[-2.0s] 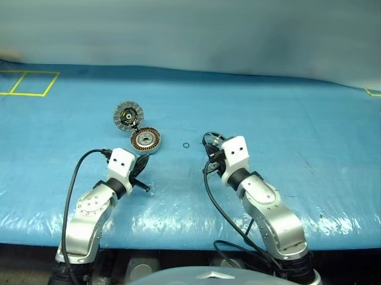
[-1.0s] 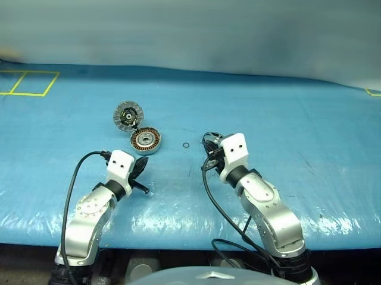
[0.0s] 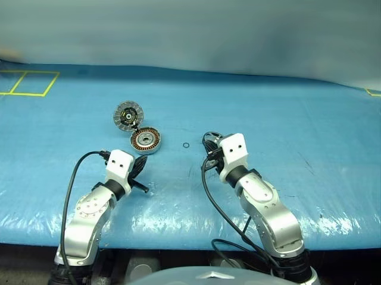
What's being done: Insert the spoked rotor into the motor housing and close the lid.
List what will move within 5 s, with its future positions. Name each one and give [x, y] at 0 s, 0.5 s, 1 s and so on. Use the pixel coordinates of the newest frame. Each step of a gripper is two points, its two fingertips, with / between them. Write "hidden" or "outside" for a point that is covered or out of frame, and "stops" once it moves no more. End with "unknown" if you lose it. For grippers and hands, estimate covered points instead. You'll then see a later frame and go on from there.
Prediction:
left gripper: [145, 155]/[147, 156] [142, 154]/[144, 155] [142, 152]/[144, 153] [142, 151]/[145, 152] [143, 150]/[145, 151] [143, 150]/[146, 151] [143, 150]/[146, 151] [145, 151]/[147, 152] [135, 149]/[160, 160] stops

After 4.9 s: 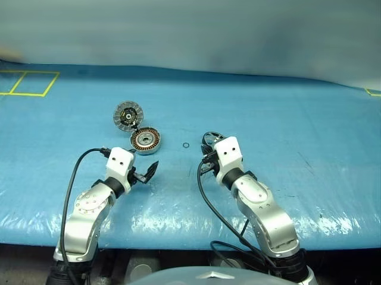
motor housing with copper windings: [145, 141] [145, 141] [145, 141] [144, 141] [143, 142] [143, 147] [147, 158] [153, 167] [162, 170] [166, 170] [166, 169]
round grey motor lid: [129, 116] [127, 116] [127, 116] [126, 116] [125, 116] [130, 118] [138, 128] [146, 134] [159, 138] [165, 138] [164, 138]
left gripper: [135, 150]/[158, 161] [138, 137]/[152, 158] [139, 129]/[146, 155] [141, 133]/[145, 158] [143, 137]/[144, 161] [144, 145]/[142, 163] [147, 156]/[145, 172] [152, 166]/[149, 180] [160, 169]/[157, 186] [165, 166]/[160, 192] [163, 168]/[164, 190]
right gripper: [201, 145]/[204, 144] [196, 143]/[200, 141] [193, 140]/[197, 138] [195, 140]/[199, 138] stops

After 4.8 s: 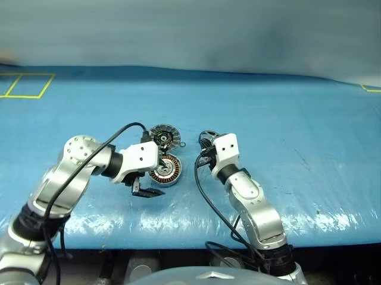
left gripper: [166, 166]/[166, 194] [159, 172]/[161, 186] [154, 176]/[156, 179] [151, 173]/[153, 175] [152, 173]/[154, 176] [159, 177]/[160, 180] [158, 179]/[160, 181] [152, 178]/[155, 180] stops
right gripper: [199, 140]/[203, 138] [194, 138]/[198, 135] [188, 139]/[192, 135] [177, 148]/[184, 141] [179, 147]/[183, 143] [183, 147]/[185, 144] [190, 154]/[192, 152] [174, 162]/[176, 160] [163, 167]/[165, 165] [165, 168]/[167, 166] [164, 170]/[169, 166]

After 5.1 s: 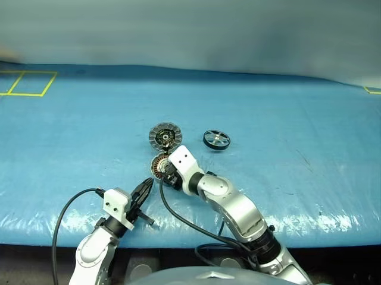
spoked rotor: [216, 140] [216, 140] [216, 140] [216, 140] [216, 142] [216, 146] [183, 160] [167, 165] stops
right gripper: [163, 173]/[170, 165] [173, 160]/[180, 151] [211, 138]/[221, 132] [213, 140]/[221, 134] [218, 143]/[220, 139] [217, 148]/[220, 144] [186, 164]/[188, 160] [170, 168]/[172, 164] [171, 169]/[173, 164] [171, 176]/[177, 163] [170, 174]/[175, 162]

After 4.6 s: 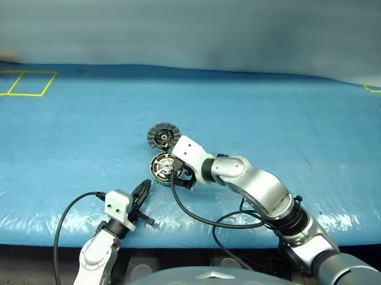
round grey motor lid: [163, 137] [163, 137] [163, 137] [163, 137] [163, 137] [165, 139] [167, 155] [168, 162] [170, 161] [172, 160] [175, 160]
left gripper: [149, 179]/[151, 180] [147, 179]/[149, 180] [145, 179]/[148, 180] [134, 168]/[137, 169] [137, 138]/[138, 139] [158, 129]/[158, 132] [165, 144]/[165, 146] [158, 148]/[158, 150] [149, 163]/[150, 164] [150, 178]/[152, 180] [155, 179]/[158, 180]
right gripper: [171, 178]/[177, 162] [170, 173]/[174, 163] [169, 169]/[171, 163] [169, 164]/[171, 162] [183, 178]/[185, 175] [196, 183]/[198, 181] [198, 181]/[200, 179] [199, 172]/[200, 170] [190, 159]/[196, 151] [168, 159]/[182, 139] [167, 166]/[180, 148]

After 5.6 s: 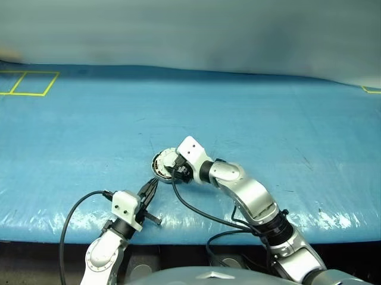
motor housing with copper windings: [168, 167] [168, 166] [167, 166] [166, 165] [166, 163] [165, 163] [157, 170] [152, 169] stops
round grey motor lid: [172, 162] [169, 161] [167, 162] [167, 162] [171, 159] [172, 159] [158, 167] [149, 169] [150, 166] stops
spoked rotor: [168, 164] [168, 164] hidden hidden hidden [168, 157] hidden hidden hidden hidden hidden
right gripper: [166, 168]/[178, 151] [160, 166]/[175, 150] [158, 166]/[172, 150] [157, 167]/[171, 151] [161, 162]/[176, 149] [161, 163]/[176, 150] [149, 172]/[164, 156] [140, 174]/[154, 158] [141, 171]/[155, 155] stops

